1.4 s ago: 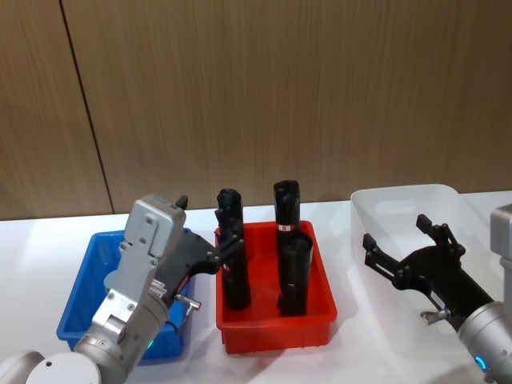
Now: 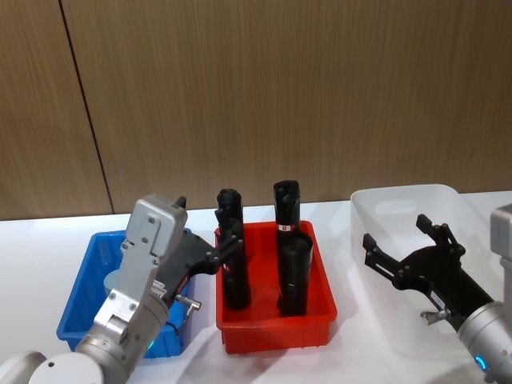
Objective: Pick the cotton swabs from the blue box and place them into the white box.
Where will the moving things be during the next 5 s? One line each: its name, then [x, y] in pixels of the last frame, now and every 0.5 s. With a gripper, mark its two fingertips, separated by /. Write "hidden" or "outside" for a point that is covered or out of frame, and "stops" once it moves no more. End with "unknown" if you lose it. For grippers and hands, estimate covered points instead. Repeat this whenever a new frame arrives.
robot's left gripper: [183, 205]/[235, 228] [161, 210]/[216, 228] [119, 231]/[176, 242] [88, 263]/[144, 271] [76, 278]/[130, 283] [81, 279]/[131, 284] [85, 279]/[133, 283] [92, 280]/[137, 283] [98, 283]/[142, 286] [103, 283]/[145, 288] [106, 284]/[136, 287]

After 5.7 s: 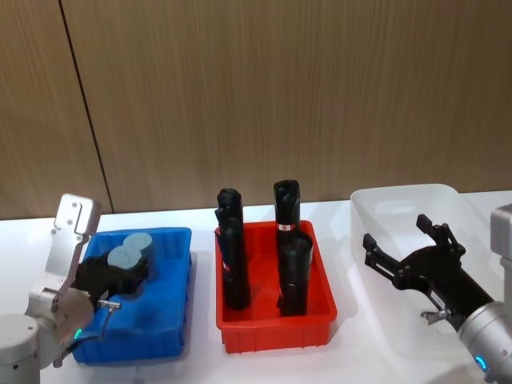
cotton swab jar with blue lid: [126, 272] [156, 253] [188, 250] [216, 261] [236, 268] [255, 269] [262, 266] stops
robot's left gripper: [111, 260]/[142, 266] [138, 234]/[168, 246] [172, 230]/[200, 246] [201, 240]/[225, 258] [224, 246]/[245, 266] [245, 245]/[264, 268] [251, 241]/[270, 264] stops
robot's right gripper: [368, 236]/[419, 218] [368, 236]/[419, 218] [368, 236]/[419, 218] [368, 236]/[419, 218] [368, 236]/[419, 218] [368, 236]/[419, 218] [367, 237]/[418, 218] [349, 246]/[397, 221] [323, 266]/[363, 232] [295, 287]/[328, 247] [280, 288]/[311, 248]

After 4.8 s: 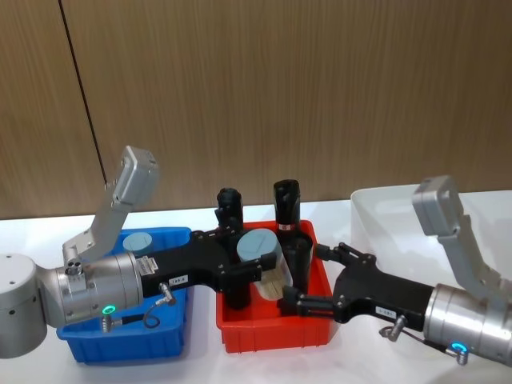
cotton swab jar with blue lid: [265, 264] [265, 264] [266, 264] [266, 264] [266, 264] [264, 264] [262, 265] [261, 265] [281, 254] [326, 232] [372, 218]
robot's right gripper: [285, 289]/[315, 249] [277, 289]/[307, 250] [266, 291]/[295, 251] [253, 290]/[283, 249] [246, 293]/[276, 251] [244, 293]/[274, 251] [246, 285]/[267, 257] [244, 285]/[263, 259] [258, 274]/[279, 250] [307, 245]/[331, 225] [356, 231]/[381, 214]

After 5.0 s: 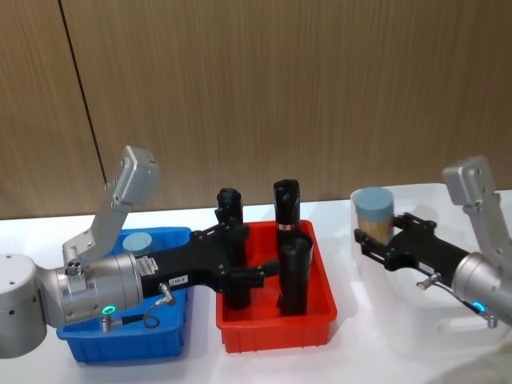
cotton swab jar with blue lid: [374, 218] [396, 257] [420, 287] [429, 290] stops
robot's left gripper: [247, 234]/[275, 268] [248, 234]/[275, 268] [248, 234]/[276, 269] [245, 233]/[275, 267] [236, 228]/[271, 261] [224, 222]/[265, 253] [209, 214]/[255, 243] [192, 206]/[242, 232] [185, 204]/[237, 228] stops
robot's right gripper: [358, 231]/[383, 215] [387, 234]/[412, 219] [396, 235]/[434, 215] [391, 235]/[432, 214] [376, 238]/[420, 217] [368, 238]/[417, 218] [368, 236]/[419, 218] [368, 236]/[419, 218] [368, 236]/[419, 218] [366, 237]/[417, 218] [349, 253]/[396, 229]

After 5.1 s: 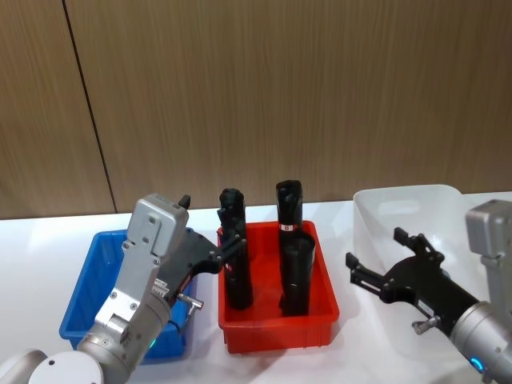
black garbage bag roll: [294, 274] [294, 274] [294, 274] [294, 274] [295, 274] [296, 274] [292, 275] [301, 257] [322, 226] [342, 195] [393, 177]
robot's right gripper: [346, 255]/[392, 231] [322, 269]/[363, 240] [306, 272]/[343, 242] [295, 268]/[331, 240] [278, 270]/[312, 241] [269, 266]/[303, 238] [272, 257]/[292, 241] [270, 247]/[287, 234] [287, 207]/[306, 194] [330, 165]/[351, 154] [383, 145]/[406, 135]

